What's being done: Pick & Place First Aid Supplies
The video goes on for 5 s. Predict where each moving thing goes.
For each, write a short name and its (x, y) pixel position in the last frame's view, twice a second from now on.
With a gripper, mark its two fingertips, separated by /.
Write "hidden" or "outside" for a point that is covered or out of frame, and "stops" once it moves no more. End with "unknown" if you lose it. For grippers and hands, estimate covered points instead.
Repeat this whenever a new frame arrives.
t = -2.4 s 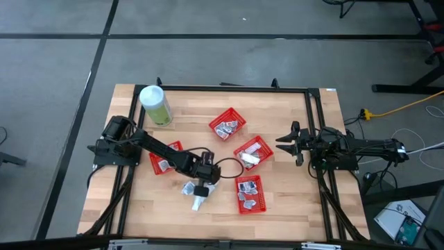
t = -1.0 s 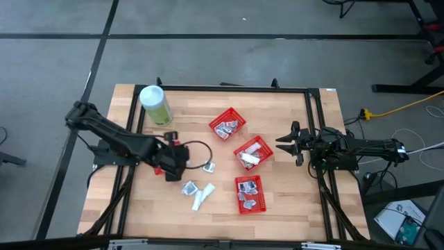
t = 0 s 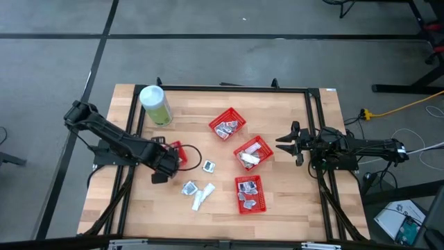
robot's left gripper: (164, 161)/(164, 161) (162, 153)/(162, 154) (166, 148)/(166, 152) (177, 145)/(177, 149) (176, 147)/(175, 149) (179, 151)/(178, 153) (176, 151)/(173, 156) (174, 146)/(171, 151) (168, 148)/(167, 148) (177, 152)/(177, 152) (169, 157)/(169, 157)

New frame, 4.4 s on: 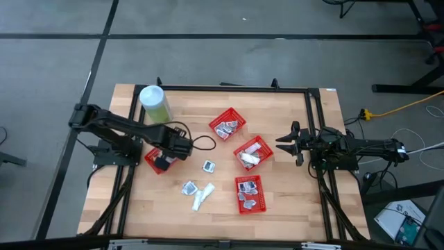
small grey-white sachet: (170, 158) (169, 158) hidden (169, 158) (169, 158) (169, 158) (170, 164) (172, 171) (173, 178) (194, 177) (219, 176)
robot's left gripper: (175, 152)/(175, 152) (170, 154)/(170, 154) (160, 157)/(159, 157) (165, 147)/(162, 153) (169, 151)/(167, 155) (170, 153)/(169, 155) (175, 151)/(175, 151) (184, 164)/(184, 165) (176, 179)/(176, 179) (194, 177)/(194, 177) (223, 174)/(223, 174)

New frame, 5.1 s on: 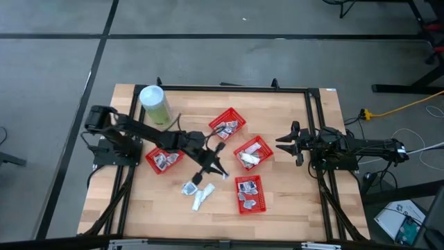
red plastic basket: (164, 156) (164, 156) (164, 156) (164, 156) (164, 156) (164, 156) (164, 156) (165, 156) (167, 155) (171, 154) (180, 154)
small grey-white sachet: (225, 176) (243, 182) (247, 185) stops
robot's left gripper: (226, 176)/(226, 176) (246, 180)/(246, 180) (250, 182)/(247, 186) (247, 179)/(244, 184) (228, 166)/(225, 172) (213, 156)/(212, 161) (183, 156)/(183, 162) (173, 162)/(173, 167) (164, 168)/(165, 172) (163, 167)/(163, 167) (166, 163)/(166, 163)

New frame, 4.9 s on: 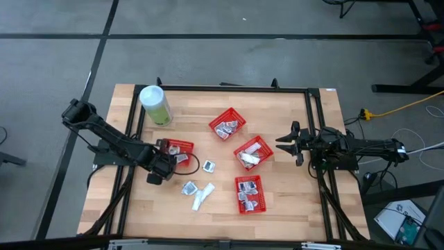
red plastic basket: (176, 153) (192, 157) (198, 150) (198, 149) (194, 152) (179, 146) (178, 141) stops
robot's left gripper: (166, 163)/(166, 163) (181, 166)/(181, 166) (187, 150)/(187, 150) (188, 148)/(188, 148) (183, 160)/(183, 160) (172, 158)/(172, 158) (174, 153)/(174, 156) (199, 158)/(199, 163) (213, 166)/(212, 170) (211, 168)/(210, 173) (209, 172)/(209, 172)

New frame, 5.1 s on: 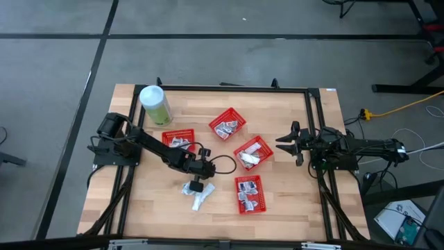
square wipe packet: hidden hidden (209, 144) (203, 142) hidden hidden hidden hidden (178, 142) stops
robot's left gripper: (210, 172)/(210, 172) (213, 161)/(213, 161) (212, 149)/(212, 149) (207, 145)/(207, 145) (185, 141)/(185, 141) (183, 138)/(183, 140) (187, 141)/(188, 146) (202, 172)/(200, 177) (206, 186)/(204, 190) (212, 184)/(210, 188) (214, 183)/(212, 186)

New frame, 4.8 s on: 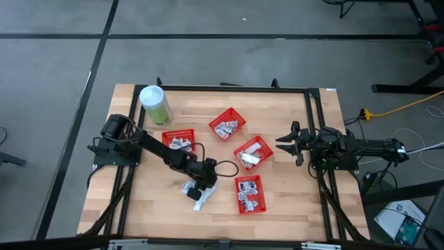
long white packet: (208, 192) (211, 185) (214, 179) (216, 172) (221, 165) (231, 158) (245, 153) (252, 149) stops
robot's left gripper: (213, 184)/(211, 187) (214, 184)/(213, 184) (217, 178)/(217, 178) (221, 166)/(221, 166) (222, 158)/(222, 158) (232, 149)/(232, 149) (245, 145)/(245, 145) (255, 146)/(255, 146) (253, 141)/(253, 145) (248, 144)/(248, 149) (226, 151)/(225, 156)

